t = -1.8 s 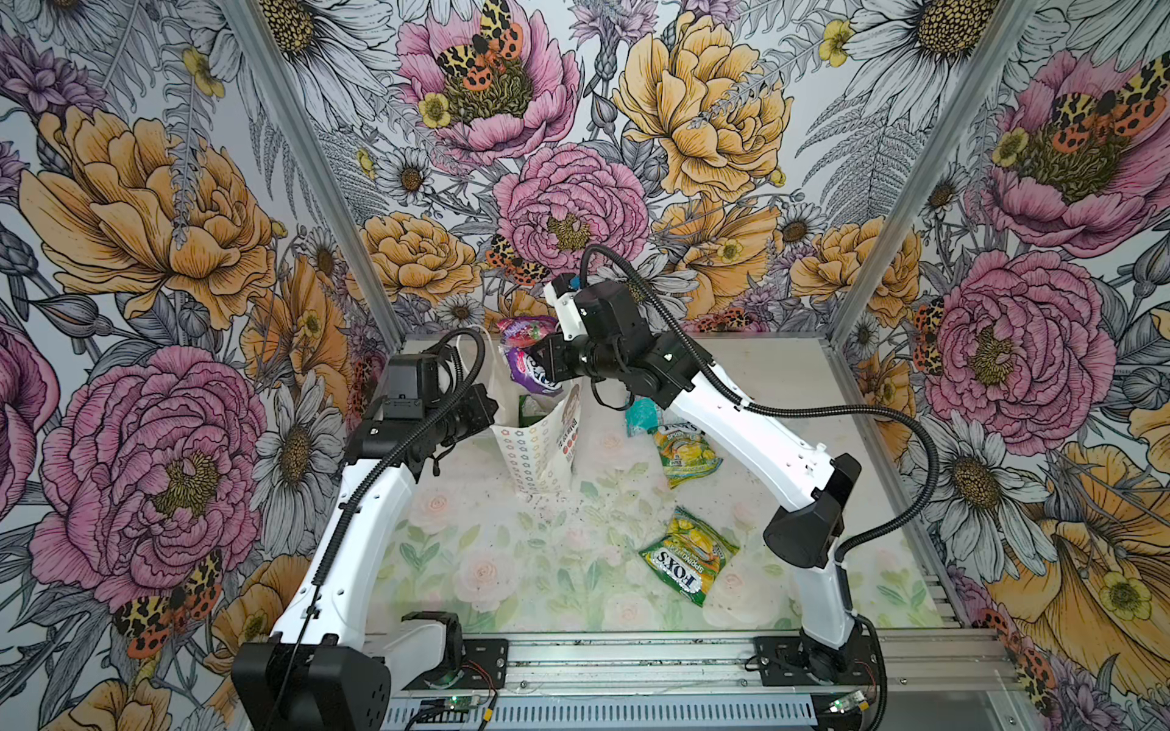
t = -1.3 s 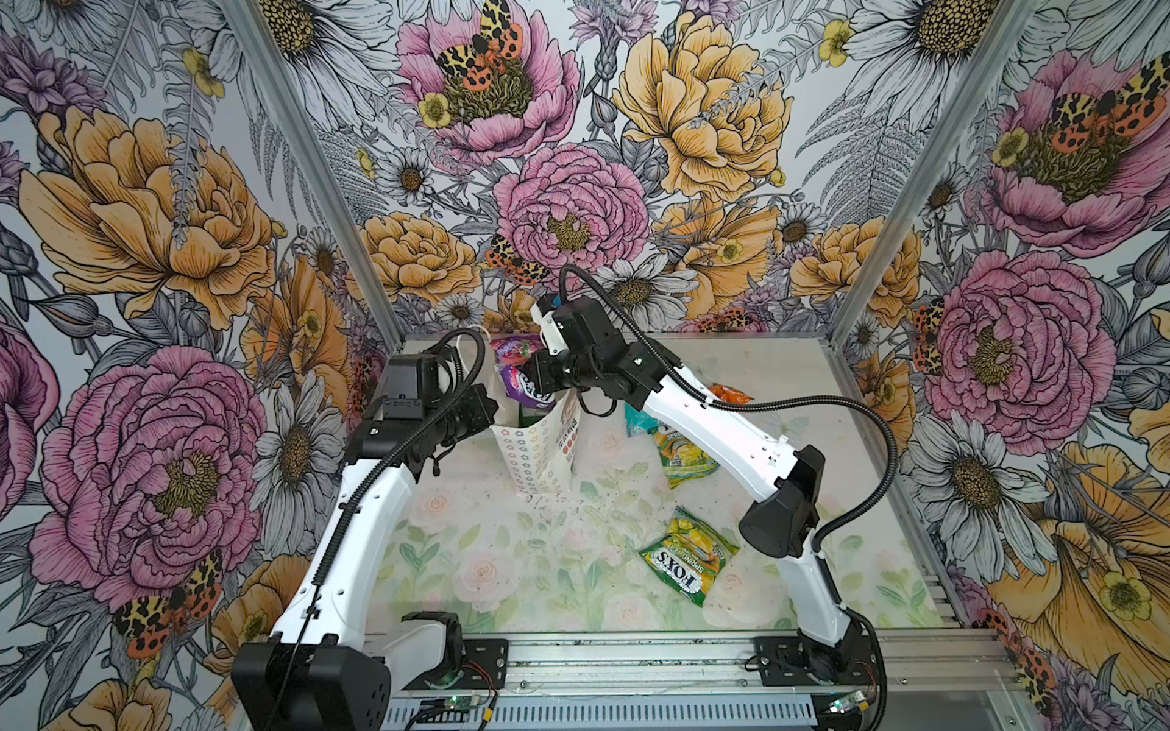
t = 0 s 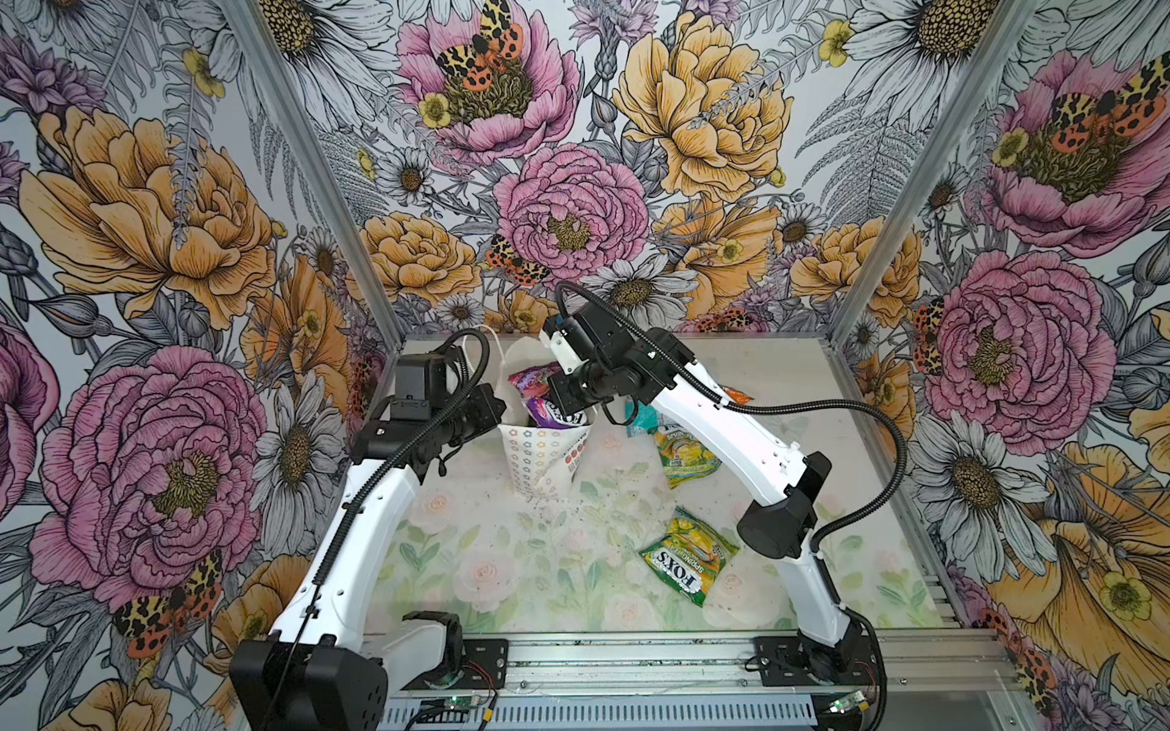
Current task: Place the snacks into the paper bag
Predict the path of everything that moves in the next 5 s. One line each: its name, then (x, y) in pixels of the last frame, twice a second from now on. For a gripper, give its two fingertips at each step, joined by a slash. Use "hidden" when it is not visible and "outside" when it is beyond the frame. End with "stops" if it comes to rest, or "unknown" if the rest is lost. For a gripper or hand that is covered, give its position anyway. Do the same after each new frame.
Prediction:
green and yellow Fox's packet: (689, 556) (689, 556) (689, 556) (689, 556) (689, 556) (689, 556) (689, 556) (689, 556) (688, 556) (685, 549) (676, 527)
robot's right gripper: (557, 395)/(557, 395) (551, 399)/(559, 396) (545, 409)/(565, 399) (599, 431)/(632, 404) (663, 510)/(701, 474) (695, 556)/(742, 533) (684, 562)/(733, 567) (678, 546)/(724, 566) (680, 557)/(726, 580) (671, 541)/(718, 561) (664, 521)/(704, 532)

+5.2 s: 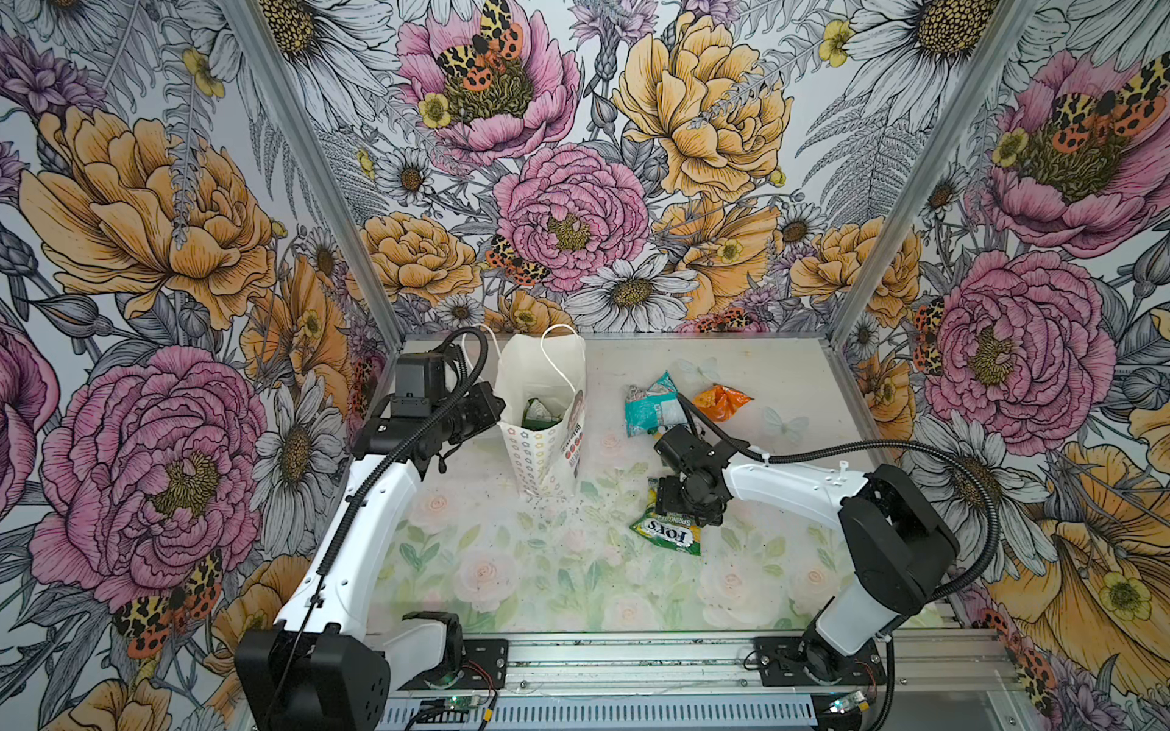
green and yellow Fox's packet: (673, 517) (671, 506) (670, 508) (669, 510) (668, 510) (666, 505) (635, 411) (597, 294) (547, 282) (523, 269) (514, 298)
robot's right gripper: (663, 509)/(698, 516) (670, 490)/(694, 491) (659, 494)/(695, 496) (652, 507)/(692, 507) (652, 510)/(685, 509) (662, 503)/(664, 503) (646, 454)/(649, 454) (607, 269)/(610, 269) (548, 277)/(550, 277) (526, 260)/(529, 259) (515, 294)/(517, 293)

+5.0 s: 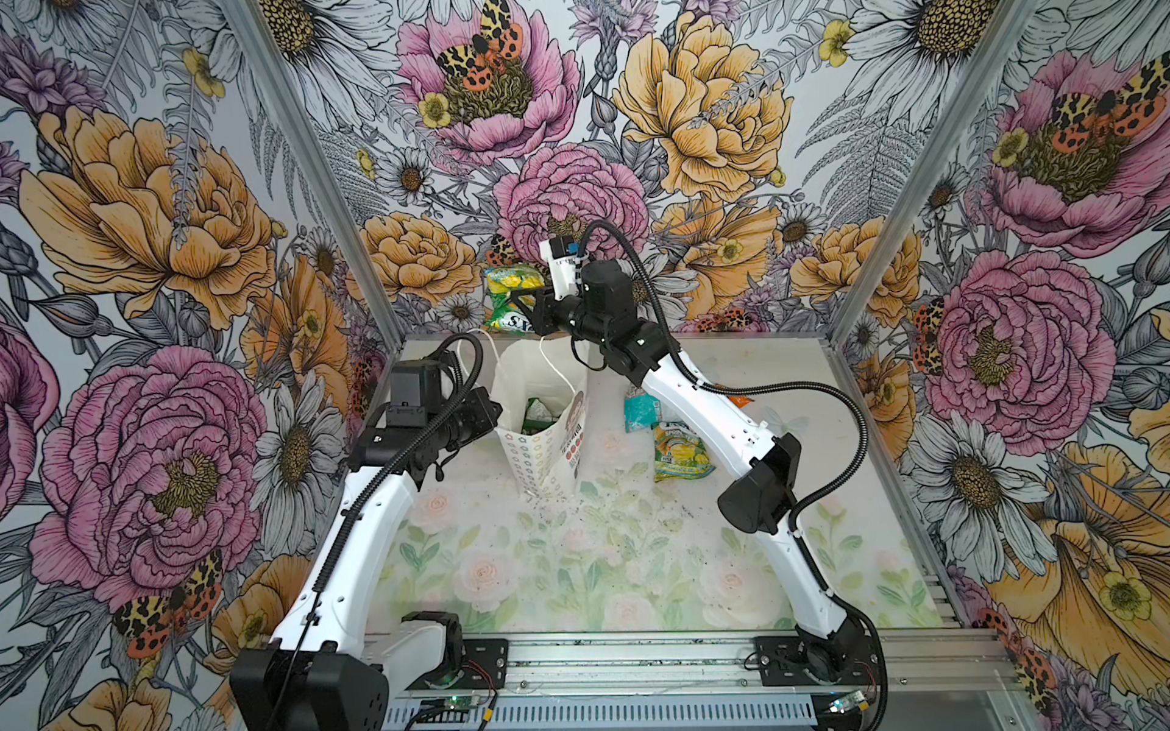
green and yellow Fox's packet: (514, 298) (521, 325) (528, 341) (532, 355) (531, 366) (530, 385) (539, 410) stops
robot's right gripper: (515, 294)/(517, 293) (524, 319)/(526, 319) (531, 336)/(533, 336) (535, 346)/(538, 346) (532, 360)/(535, 360) (530, 375)/(534, 374) (528, 377)/(546, 373) (530, 371)/(555, 364) (579, 355)/(610, 345) (636, 389)/(684, 382) (668, 429)/(716, 423)

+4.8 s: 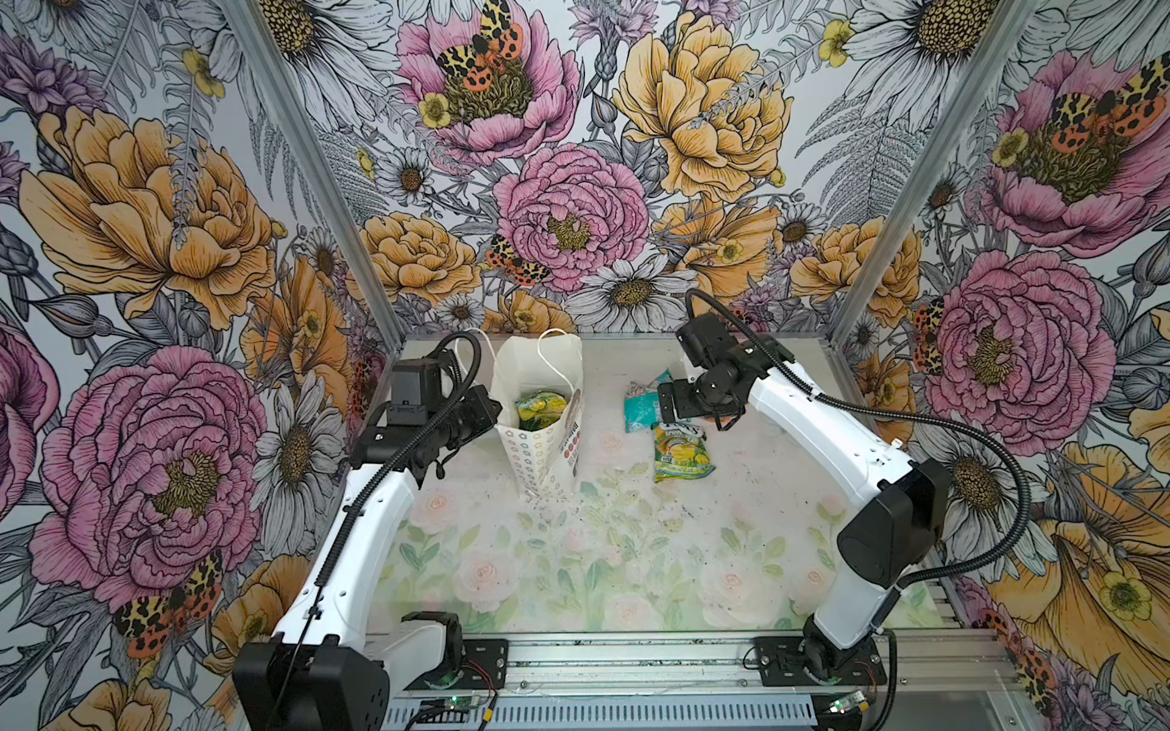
yellow and green candy packet: (682, 451) (682, 451) (682, 451) (682, 451) (682, 451) (682, 450) (677, 436) (638, 394) (560, 343) (494, 316) (503, 337)
robot's right gripper: (663, 413)/(712, 407) (671, 440)/(717, 438) (665, 442)/(709, 445) (660, 444)/(703, 448) (662, 445)/(699, 448) (668, 447)/(686, 448) (673, 444)/(679, 444) (655, 371)/(659, 372) (583, 284)/(586, 284) (496, 311)/(499, 311) (501, 329)/(505, 330)

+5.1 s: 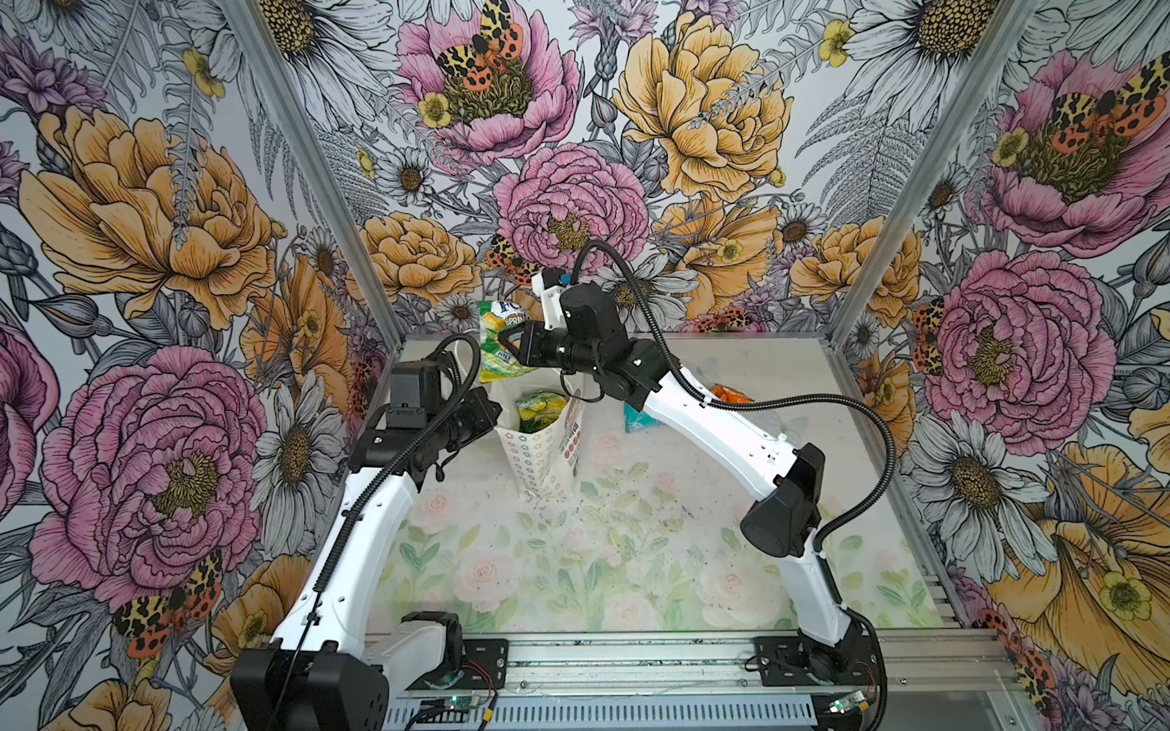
yellow and green candy packet: (505, 340) (521, 353) (532, 373) (540, 385) (541, 393) (542, 401) stops
robot's right gripper: (504, 335)/(507, 336) (521, 347)/(525, 347) (534, 365)/(538, 365) (542, 378)/(546, 378) (542, 388)/(546, 388) (545, 399)/(550, 398) (534, 398)/(556, 394) (531, 389)/(561, 376) (589, 349)/(630, 332) (637, 349)/(681, 333) (663, 383)/(696, 356)

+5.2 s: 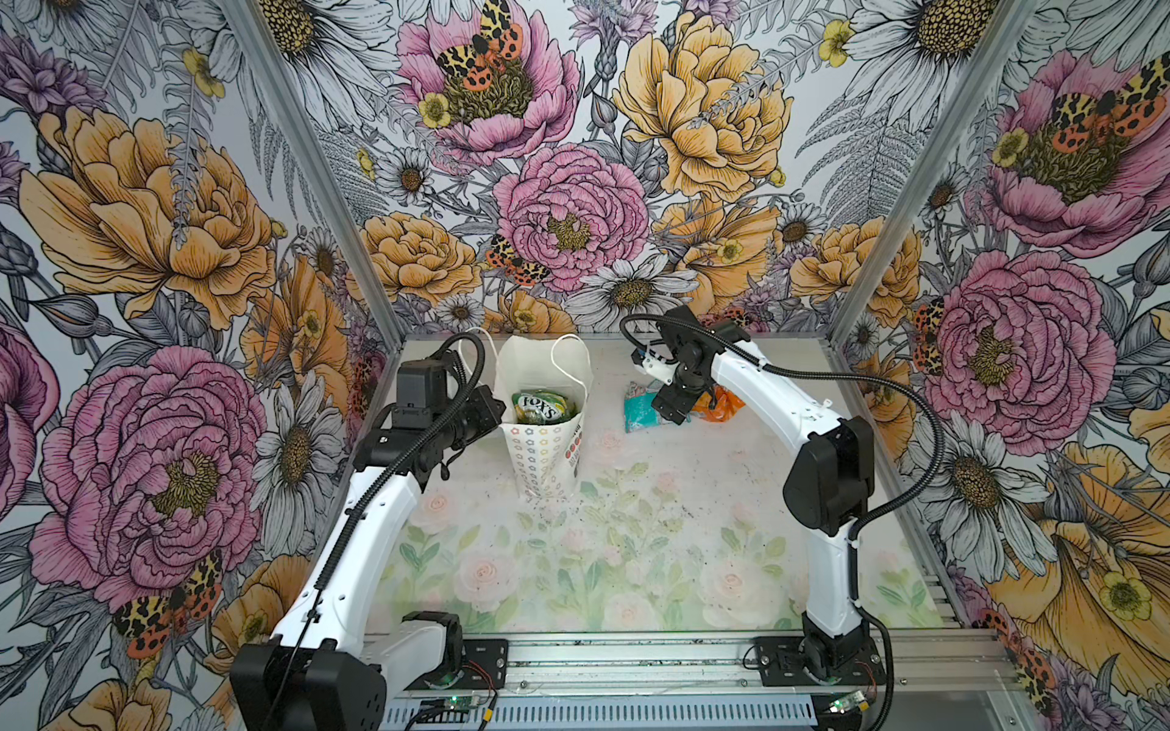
robot's right gripper: (667, 415)/(690, 383) (664, 415)/(682, 381) (667, 424)/(678, 388) (667, 422)/(674, 386) (662, 420)/(667, 384) (660, 416)/(663, 380) (654, 422)/(655, 388) (649, 420)/(651, 397) (651, 417)/(653, 406) (652, 422)/(653, 419) (652, 430)/(654, 428)

